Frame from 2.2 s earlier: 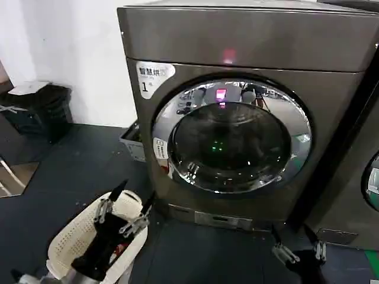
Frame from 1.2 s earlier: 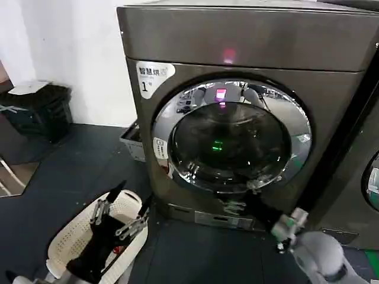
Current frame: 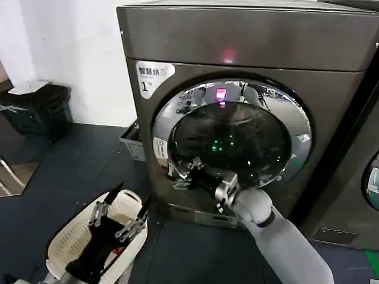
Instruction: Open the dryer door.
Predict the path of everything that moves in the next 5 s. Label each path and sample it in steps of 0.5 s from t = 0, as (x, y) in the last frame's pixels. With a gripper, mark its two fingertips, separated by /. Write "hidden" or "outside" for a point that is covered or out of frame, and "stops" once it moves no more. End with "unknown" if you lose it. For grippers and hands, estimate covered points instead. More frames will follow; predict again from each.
round chrome-rimmed glass dryer door: (232, 136) (232, 136) (230, 138) (230, 142) (229, 148) (230, 158) (234, 170) (238, 182) (244, 192) (249, 197) (250, 198)
left gripper: (123, 182)/(150, 196) (125, 183)/(153, 196) (121, 180)/(149, 192) (112, 173)/(139, 183) (105, 167)/(131, 177) (109, 164)/(133, 173) (119, 158)/(140, 168) (136, 155)/(152, 167) (158, 162)/(172, 176) (176, 175)/(192, 191) (192, 183)/(210, 203)
right gripper: (164, 175)/(179, 154) (152, 166)/(172, 144) (148, 173)/(168, 148) (150, 183)/(170, 155) (160, 201)/(173, 168) (175, 227)/(177, 190) (188, 261)/(186, 220) (206, 283)/(197, 241) (232, 283)/(212, 249) (251, 278)/(242, 239) (278, 248)/(289, 216)

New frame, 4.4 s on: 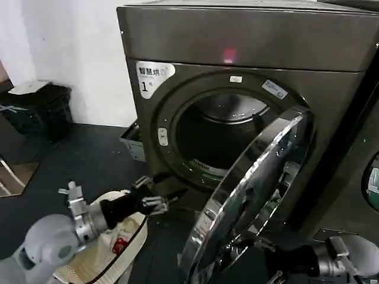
round chrome-rimmed glass dryer door: (249, 197) (249, 198) (257, 203) (280, 214) (310, 219) (337, 219) (353, 216) (363, 213) (368, 207) (370, 202) (371, 197)
left gripper: (172, 173)/(188, 189) (188, 181)/(207, 199) (208, 191)/(225, 216) (232, 202)/(251, 229) (259, 206)/(277, 237) (289, 208)/(307, 239) (310, 200)/(331, 233) (323, 193)/(344, 225) (329, 187)/(351, 217) (332, 183)/(356, 211) (335, 181)/(358, 207)
right gripper: (247, 283)/(233, 244) (269, 253)/(278, 220) (304, 232)/(320, 206) outside outside outside outside outside outside outside outside

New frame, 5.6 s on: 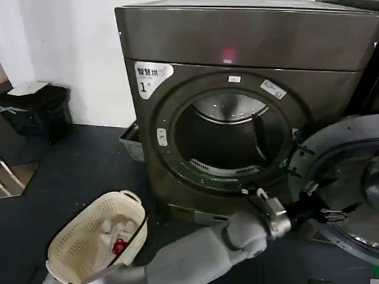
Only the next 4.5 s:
left gripper: (337, 179)/(361, 203) (303, 172)/(329, 195) (256, 173)/(279, 194) (213, 185)/(231, 208) (173, 202)/(185, 230) (132, 212)/(139, 239) (95, 212)/(100, 238) (73, 210)/(76, 236) (71, 211)/(74, 237) (69, 212)/(71, 238)

